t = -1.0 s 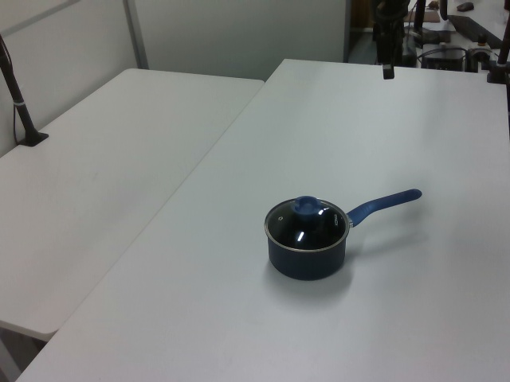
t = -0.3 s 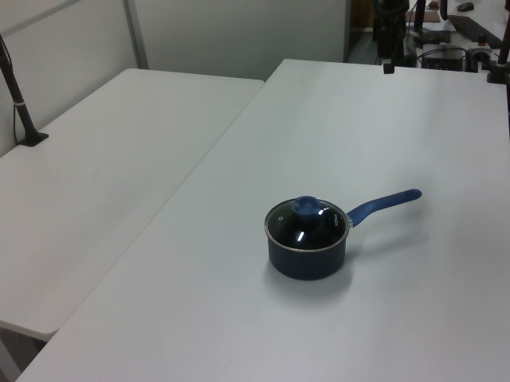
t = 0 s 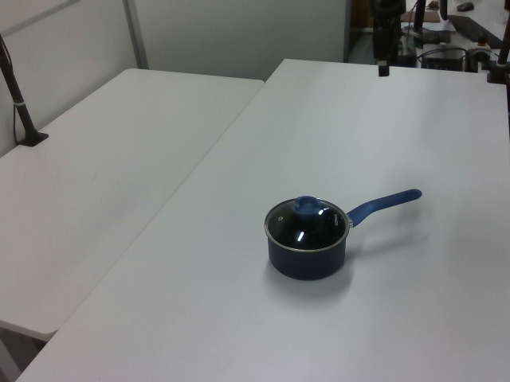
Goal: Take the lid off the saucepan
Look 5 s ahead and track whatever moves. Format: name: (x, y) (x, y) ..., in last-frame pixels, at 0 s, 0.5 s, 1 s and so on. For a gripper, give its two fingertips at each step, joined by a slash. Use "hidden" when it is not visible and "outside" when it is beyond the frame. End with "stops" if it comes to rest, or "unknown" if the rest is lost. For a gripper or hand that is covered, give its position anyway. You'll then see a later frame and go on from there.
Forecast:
glass lid with blue knob: (307, 224) (307, 224) (307, 224) (307, 224) (307, 224) (307, 224) (307, 223) (309, 222) (315, 198) (325, 159) (353, 160)
gripper: (394, 63)/(385, 77) (359, 90)/(352, 103) (334, 140)/(327, 158) (317, 185)/(305, 207) (309, 192)/(296, 216) (308, 196)/(296, 219) (307, 200)/(298, 219) (308, 202)/(300, 220) (315, 175)/(307, 192) (323, 138)/(314, 152) (349, 142)/(344, 154)

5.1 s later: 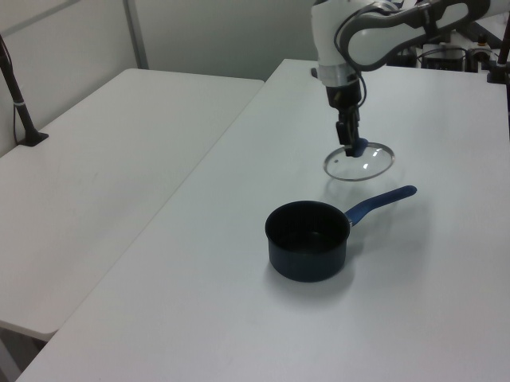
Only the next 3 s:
glass lid with blue knob: (359, 160) (379, 164) (383, 172) stops
gripper: (354, 144)/(350, 156) (374, 149)/(372, 161) (380, 156)/(379, 169) (383, 159)/(383, 172) (383, 160)/(383, 174) (380, 124)/(378, 141) (392, 66)/(383, 82)

